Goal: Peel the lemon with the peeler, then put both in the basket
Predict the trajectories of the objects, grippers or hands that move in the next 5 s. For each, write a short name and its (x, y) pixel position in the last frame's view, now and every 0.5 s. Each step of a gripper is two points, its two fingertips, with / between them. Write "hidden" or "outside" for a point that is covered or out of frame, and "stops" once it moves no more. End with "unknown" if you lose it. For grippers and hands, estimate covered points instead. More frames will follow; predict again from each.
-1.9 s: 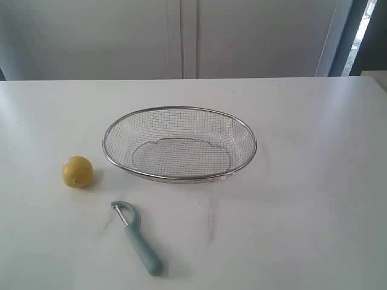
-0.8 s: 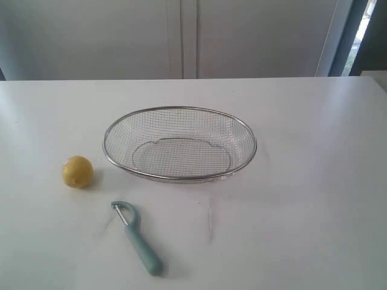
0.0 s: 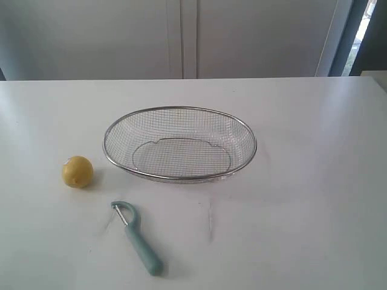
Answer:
robot's right gripper: outside outside outside outside outside outside outside outside outside outside (358, 186)/(358, 186)

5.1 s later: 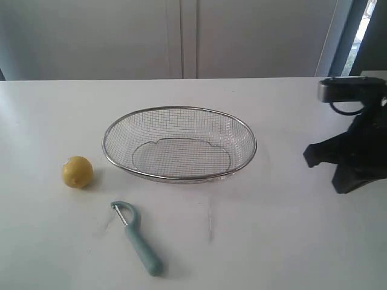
teal peeler: (137, 238) (137, 238) (137, 238) (137, 238) (137, 238) (137, 238) (137, 238) (138, 237) (137, 229) (135, 218) (139, 213)
robot's right gripper: (338, 190)/(338, 190) (262, 196)/(262, 196) (155, 208)/(155, 208) (132, 245)/(132, 245) (138, 255)/(145, 249) (134, 266)/(154, 250) (139, 263)/(158, 246) (142, 263)/(157, 251) (145, 251)/(159, 238) (140, 243)/(155, 230) (148, 242)/(163, 228)

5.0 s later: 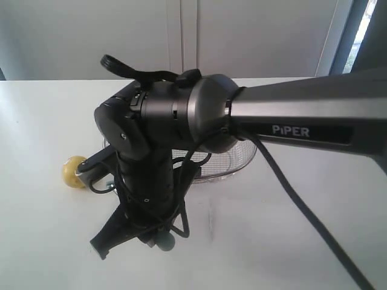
teal peeler: (139, 213) (140, 211) (142, 211) (155, 176) (188, 164) (226, 158) (264, 152) stops
robot's right gripper: (148, 242)/(163, 228) (149, 241)/(165, 229) (152, 244)/(168, 231) (153, 220)/(169, 207) (205, 178)/(223, 171) (249, 175)/(266, 173) (261, 177)/(278, 176) stops

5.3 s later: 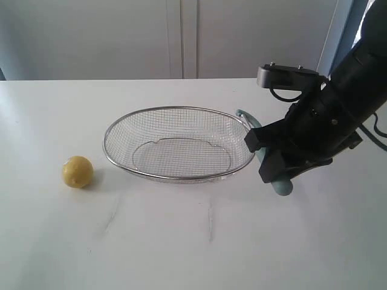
teal peeler: (264, 152) (263, 147) (262, 145) stops
robot's right gripper: (262, 177)/(278, 176) (260, 173)/(277, 172) (260, 171)/(276, 170) stops

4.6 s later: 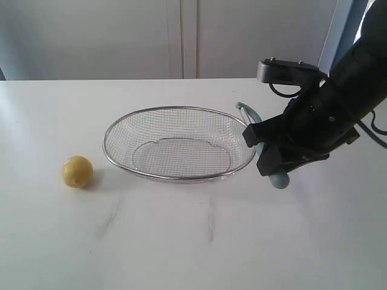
teal peeler: (262, 145) (262, 143) (262, 143) (262, 142) (261, 140) (261, 137) (259, 131) (259, 126) (259, 124) stops
robot's left gripper: outside outside outside outside outside (9, 186)/(11, 185) (41, 166)/(44, 166) (58, 163)/(61, 162) (44, 164)/(83, 158) (57, 170)/(94, 161) (61, 165)/(98, 155)
robot's right gripper: (259, 170)/(276, 169) (259, 169)/(275, 168) (259, 168)/(275, 167) (259, 167)/(275, 167) (258, 165)/(274, 164) (257, 163)/(274, 162) (256, 157)/(272, 156) (255, 152)/(271, 152) (254, 149)/(270, 149) stops

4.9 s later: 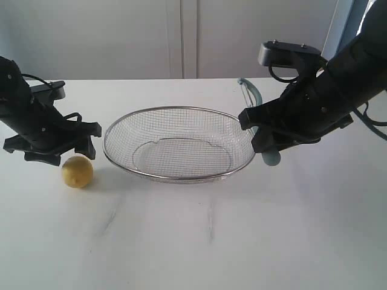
teal peeler: (258, 122) (258, 120) (258, 120) (258, 120) (258, 120) (258, 120) (258, 125) (251, 136) (231, 140) (200, 140) (177, 137)
yellow lemon: (77, 172) (77, 172) (77, 172) (70, 162) (63, 145) (80, 129) (113, 114) (129, 101) (136, 93) (140, 85) (141, 82)
robot's left gripper: (61, 164)/(97, 154) (63, 178)/(99, 168) (67, 182)/(100, 172) (61, 170)/(94, 162) (56, 153)/(90, 148) (75, 137)/(106, 132) (116, 126)/(140, 122) (139, 107)/(154, 108) (146, 98)/(158, 103) (153, 87)/(162, 94) (156, 82)/(162, 95)
robot's right gripper: (254, 148)/(270, 147) (254, 146)/(270, 145) (254, 146)/(270, 145) (254, 146)/(270, 145) (254, 146)/(270, 145) (254, 146)/(270, 145) (254, 147)/(270, 147) (249, 166)/(265, 167) (223, 159)/(238, 162) (193, 164)/(208, 167) (167, 160)/(183, 166)

